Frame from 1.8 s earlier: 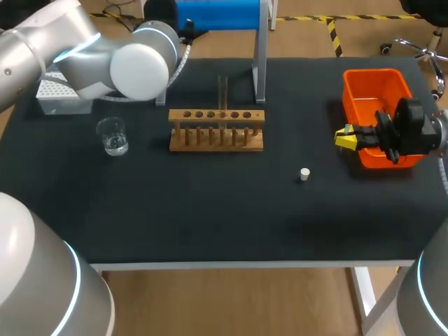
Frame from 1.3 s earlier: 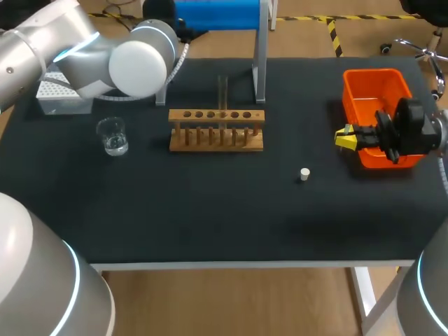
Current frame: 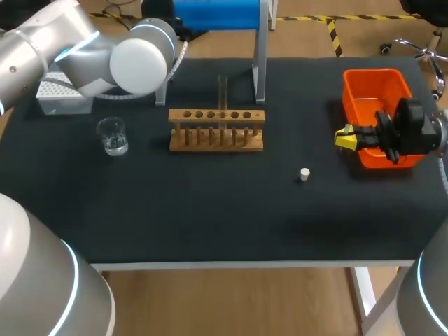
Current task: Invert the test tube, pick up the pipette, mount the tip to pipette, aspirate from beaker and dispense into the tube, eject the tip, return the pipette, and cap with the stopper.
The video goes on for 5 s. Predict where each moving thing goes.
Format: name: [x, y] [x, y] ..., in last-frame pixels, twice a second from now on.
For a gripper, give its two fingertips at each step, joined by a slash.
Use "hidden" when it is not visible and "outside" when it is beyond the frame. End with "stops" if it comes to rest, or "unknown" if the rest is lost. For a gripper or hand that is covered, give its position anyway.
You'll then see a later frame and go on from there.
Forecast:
white and blue pipette: hidden hidden hidden hidden hidden hidden [159, 13] [146, 6] [148, 2] [147, 1] [143, 1]
robot's left gripper: [159, 20]/[175, 20] [159, 18]/[174, 18] [159, 18]/[174, 18] [162, 19]/[171, 19] [160, 7]/[169, 7] outside outside outside outside outside outside

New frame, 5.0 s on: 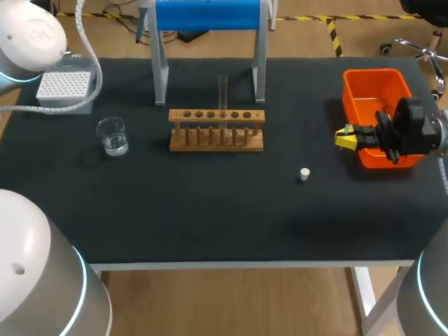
white and blue pipette: [143, 1] [143, 1] [147, 1] [149, 3] [154, 13] [158, 21] [160, 22] [175, 34] [190, 53] stops
robot's left gripper: outside outside outside outside outside/[173, 3] [165, 4]/[168, 12] [165, 4]/[168, 12] [182, 11]/[183, 19] [200, 39]/[201, 48] [203, 42]/[204, 52] [199, 40]/[200, 49]

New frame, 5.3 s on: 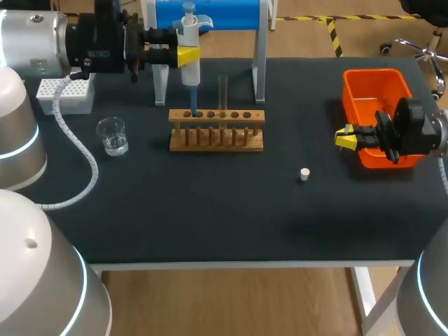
translucent blue pipette tip: [344, 136] [316, 137] [276, 137] [272, 137] [263, 133] [249, 127] [226, 130] [213, 130] [206, 129] [199, 127] [197, 129]
robot's right gripper: [333, 140]/[333, 138] [306, 141]/[306, 138] [264, 140]/[264, 138] [258, 139]/[258, 137] [255, 138]/[255, 136] [236, 129]/[236, 127] [213, 134]/[213, 131] [200, 133]/[200, 131] [194, 133]/[195, 131] [188, 131]/[188, 129] [185, 132]/[186, 130]

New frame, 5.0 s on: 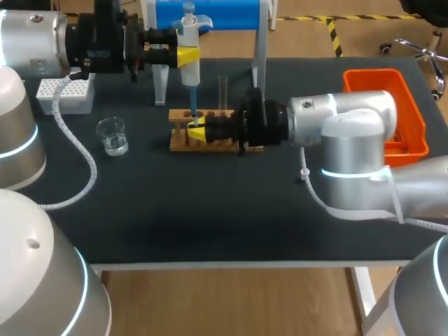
robot's right gripper: [185, 132]/[186, 130] [184, 130]/[184, 128] [184, 130]/[184, 128] [184, 130]/[184, 128] [184, 131]/[184, 128] [184, 130]/[184, 128] [183, 128]/[183, 125] [183, 127]/[183, 125] [182, 126]/[182, 124] [184, 123]/[184, 121] [186, 137]/[187, 121]

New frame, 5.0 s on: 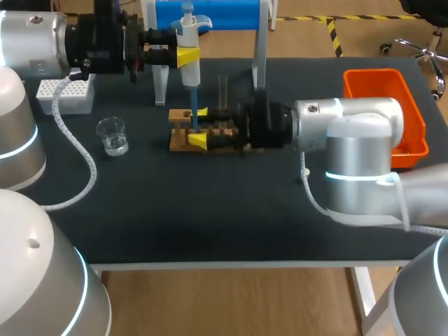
white and blue pipette: [190, 56] [190, 56] [190, 56] [190, 56] [190, 56] [152, 51] [112, 39] [94, 36] [96, 51] [92, 59] [92, 59]
translucent blue pipette tip: [195, 125] [195, 125] [195, 125] [195, 125] [195, 125] [156, 119] [122, 107] [110, 103] [111, 113] [110, 120] [110, 120]
robot's left gripper: [198, 40]/[199, 50] [198, 40]/[199, 50] [198, 40]/[199, 50] [198, 40]/[199, 50] [198, 40]/[199, 50] [162, 36]/[163, 46] [109, 22]/[110, 31] [100, 22]/[100, 30] [101, 37]/[101, 45] [96, 45]/[97, 53] [96, 46]/[97, 53]
robot's right gripper: [186, 137]/[187, 121] [198, 157]/[200, 127] stops

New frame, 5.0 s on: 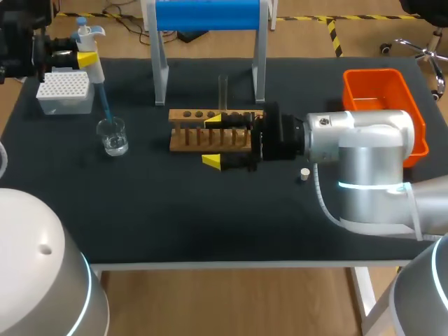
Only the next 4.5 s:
white and blue pipette: [92, 59] [92, 59] [92, 59] [92, 59] [92, 59] [92, 59] [92, 60] [93, 61] [93, 67] [93, 73]
translucent blue pipette tip: [110, 120] [110, 120] [110, 120] [110, 120] [110, 120] [110, 120] [109, 120] [109, 121] [109, 125] [109, 129]
robot's left gripper: [96, 46]/[97, 53] [96, 45]/[97, 53] [96, 45]/[97, 53] [96, 45]/[97, 53] [96, 45]/[97, 53] [96, 45]/[97, 53] [96, 45]/[97, 53] [98, 48]/[99, 56] [97, 55]/[98, 63] [99, 61]/[99, 68]
robot's right gripper: [200, 157]/[201, 127] [198, 156]/[200, 126] [171, 160]/[179, 130] [158, 162]/[170, 133] [155, 163]/[171, 135] [155, 166]/[173, 139] stops

